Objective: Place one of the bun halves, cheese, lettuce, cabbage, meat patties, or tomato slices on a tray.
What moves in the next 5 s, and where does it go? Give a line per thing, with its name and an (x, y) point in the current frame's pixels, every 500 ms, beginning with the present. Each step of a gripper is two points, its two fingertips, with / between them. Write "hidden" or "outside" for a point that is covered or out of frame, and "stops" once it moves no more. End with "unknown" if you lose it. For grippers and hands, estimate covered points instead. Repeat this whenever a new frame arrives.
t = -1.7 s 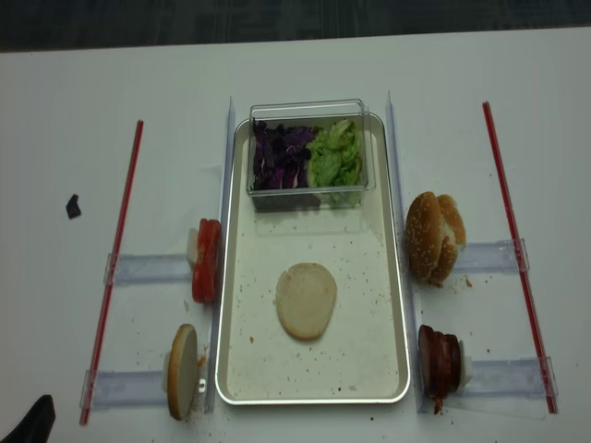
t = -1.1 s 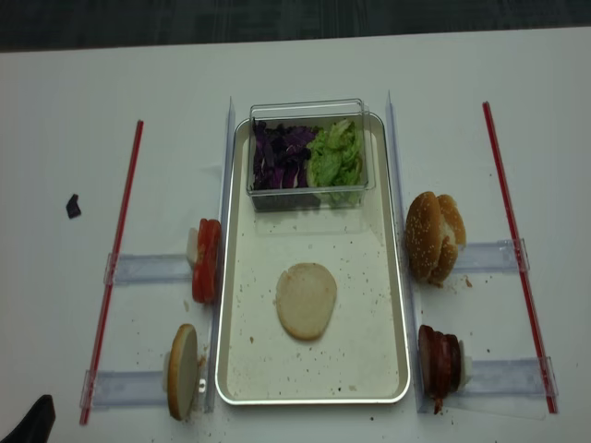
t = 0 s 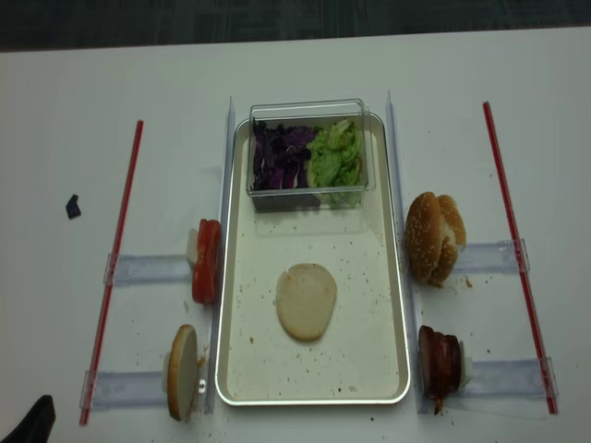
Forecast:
right gripper: outside outside (493, 102)/(551, 97) (479, 110)/(532, 105) (468, 121)/(518, 117) (452, 117)/(499, 114) (402, 135)/(446, 123) (359, 158)/(399, 144) (328, 170)/(364, 153) (320, 157)/(357, 140) (321, 165)/(355, 144)

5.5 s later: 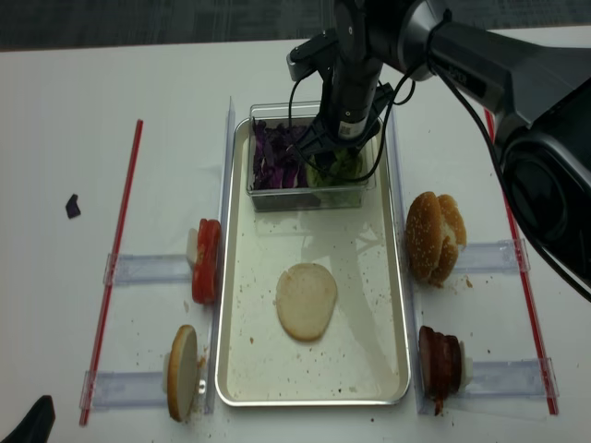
green lettuce leaf: (337, 155) (337, 157) (337, 159) (337, 161) (337, 162) (337, 159) (335, 144) (325, 127) (318, 119) (315, 146) (315, 206)
right gripper: (324, 174)/(355, 156) (327, 173)/(352, 158) (330, 171)/(348, 160) (333, 170)/(344, 163) (336, 169)/(341, 166) (336, 166)/(341, 163) (334, 146)/(339, 144) (326, 124)/(330, 122) (319, 117)/(324, 115) (317, 143)/(322, 141) (316, 202)/(321, 200)

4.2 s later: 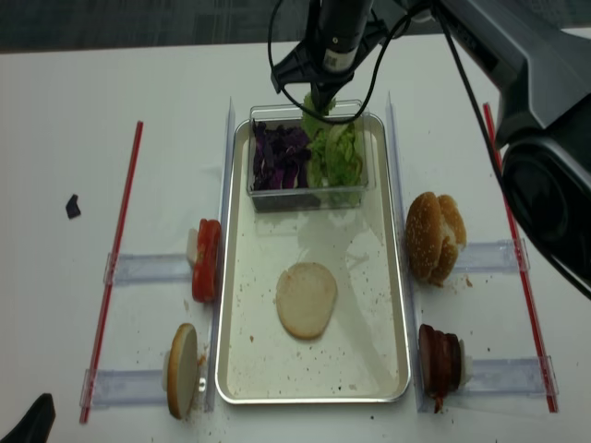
green lettuce leaf: (316, 114) (315, 175) (314, 236) (309, 274) (303, 289) (302, 303) (302, 304) (306, 304) stops
right gripper: (318, 113)/(322, 111) (317, 172)/(322, 170) (315, 231)/(321, 228) (310, 269)/(316, 266) (303, 283)/(309, 280) (302, 297)/(308, 295) (303, 298)/(308, 295) (307, 295)/(313, 293) (302, 294)/(323, 282) (285, 316)/(335, 269) (290, 313)/(339, 263)

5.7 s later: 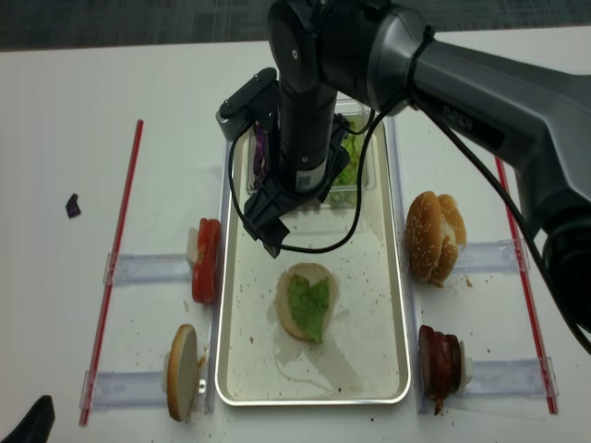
right gripper: (274, 258)/(323, 202) (298, 232)/(345, 178) (361, 166)/(412, 134) (445, 124)/(503, 108) (492, 113)/(551, 104) (505, 105)/(567, 100) (520, 96)/(583, 92) (550, 122)/(589, 122) (574, 190)/(589, 194) (588, 286)/(589, 294) outside

